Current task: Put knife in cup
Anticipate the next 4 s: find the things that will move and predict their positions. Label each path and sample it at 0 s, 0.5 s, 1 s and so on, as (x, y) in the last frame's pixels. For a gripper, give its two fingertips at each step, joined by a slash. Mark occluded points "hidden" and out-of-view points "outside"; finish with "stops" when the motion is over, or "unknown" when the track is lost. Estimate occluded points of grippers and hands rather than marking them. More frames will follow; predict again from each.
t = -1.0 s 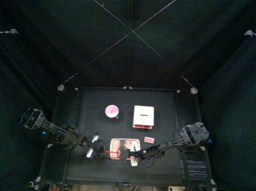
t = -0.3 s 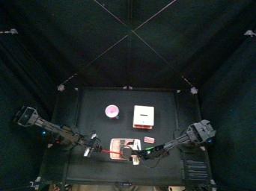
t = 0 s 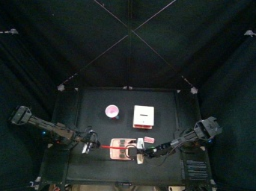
red plastic knife: (112, 148) (111, 132) (106, 118) (103, 116) (105, 111) (108, 111) (109, 112) (110, 113) (110, 115)
robot's left gripper: (102, 146)/(102, 148) (101, 133)/(101, 135) (97, 121)/(98, 122) (95, 119)/(96, 120) (98, 113)/(99, 114) (100, 112)/(101, 114) (103, 112)/(104, 114) (103, 111)/(106, 115) (104, 108)/(107, 113)
robot's right gripper: (129, 155)/(129, 144) (135, 150)/(134, 139) (145, 140)/(145, 130) (149, 142)/(147, 132) stops

